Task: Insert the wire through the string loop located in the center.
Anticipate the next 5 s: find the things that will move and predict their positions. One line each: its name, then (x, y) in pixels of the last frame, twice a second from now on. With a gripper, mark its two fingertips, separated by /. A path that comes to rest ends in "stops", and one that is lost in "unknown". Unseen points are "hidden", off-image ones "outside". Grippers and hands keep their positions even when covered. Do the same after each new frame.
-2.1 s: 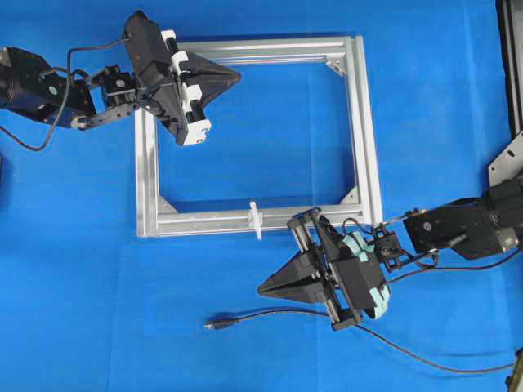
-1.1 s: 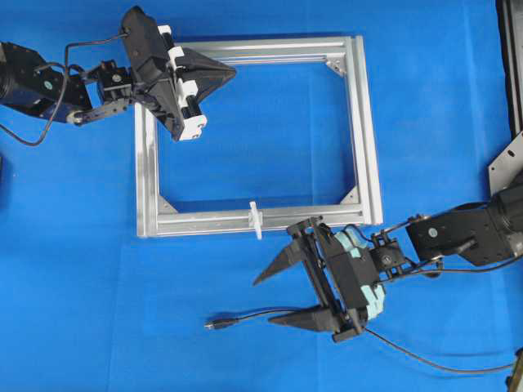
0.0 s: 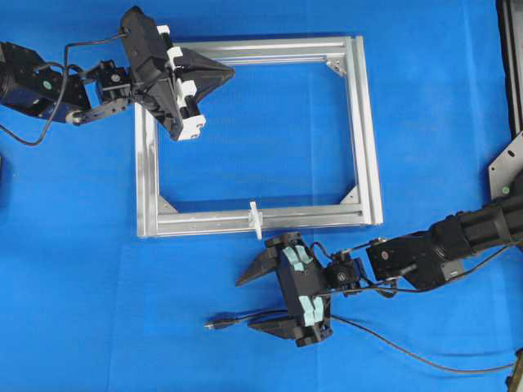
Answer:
black wire with USB plug: (360, 327) (359, 315) (359, 313) (359, 311) (359, 310) (359, 310) (359, 310) (365, 306) (382, 294) (399, 283) (397, 264)
robot's right gripper: (248, 330)/(238, 286) (243, 310)/(243, 306) (243, 309)/(243, 308) (245, 310)/(244, 309) (247, 310)/(246, 309) (247, 310)/(246, 308) (247, 310)/(246, 309) (247, 310)/(246, 309) (278, 299)/(278, 298) (318, 285)/(317, 283) (310, 256)/(309, 255)

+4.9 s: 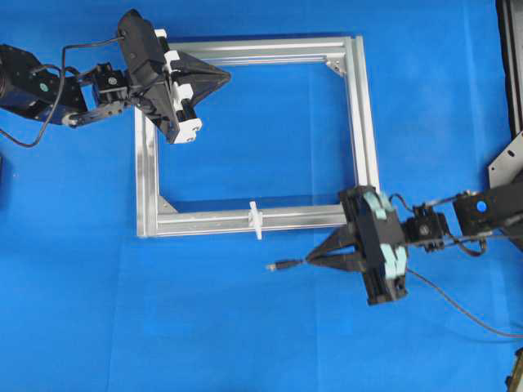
black wire with USB plug: (397, 269) (395, 241) (395, 239) (395, 239) (395, 239) (394, 240) (388, 242) (382, 244) (375, 246) (369, 249) (368, 249)
robot's left gripper: (226, 80)/(227, 84) (226, 84)/(227, 87) (225, 84)/(227, 87) (225, 84)/(227, 87) (225, 84)/(227, 87) (225, 84)/(227, 87) (225, 84)/(227, 87) (225, 84)/(227, 87) (226, 87)/(227, 90) (231, 149)/(231, 152) (224, 223)/(223, 227)
robot's right gripper: (311, 263)/(310, 262) (305, 226)/(305, 224) (305, 225)/(305, 224) (305, 224)/(305, 223) (304, 224)/(304, 223) (304, 224)/(304, 223) (300, 225)/(300, 224) (263, 230)/(263, 228) (255, 230)/(255, 228) stops

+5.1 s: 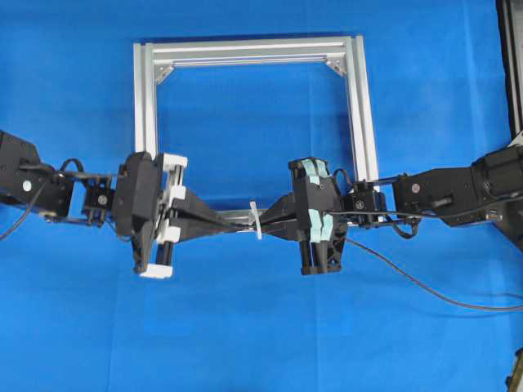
black wire with USB plug: (368, 249) (368, 249) (368, 249) (368, 249) (368, 249) (368, 249) (368, 249) (368, 250) (368, 251) (364, 254) (357, 258)
robot's left gripper: (222, 230)/(222, 234) (227, 238)/(226, 242) (231, 217)/(223, 262) (230, 212)/(221, 267) (232, 214)/(223, 267) (232, 215)/(224, 266) (231, 217)/(224, 264) (231, 229)/(230, 237) (232, 228)/(231, 237) (232, 228)/(231, 237) (208, 224)/(207, 232)
robot's right gripper: (255, 229)/(255, 228) (255, 229)/(255, 228) (255, 229)/(255, 228) (255, 229)/(255, 228) (255, 230)/(255, 229) (255, 230)/(255, 229) (255, 230)/(255, 229) (255, 230)/(255, 229) (255, 237)/(254, 213) (257, 246)/(257, 198) (259, 246)/(259, 198)

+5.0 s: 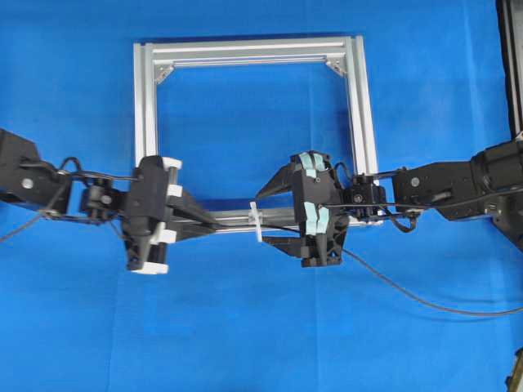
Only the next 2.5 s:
black wire with USB plug: (357, 258) (331, 258) (304, 257) (306, 258) (308, 259) (311, 261)
robot's left gripper: (208, 224)/(207, 232) (146, 214)/(145, 222) (100, 211)/(98, 220) (101, 214)/(99, 223) (106, 193)/(93, 245) (107, 194)/(94, 244)

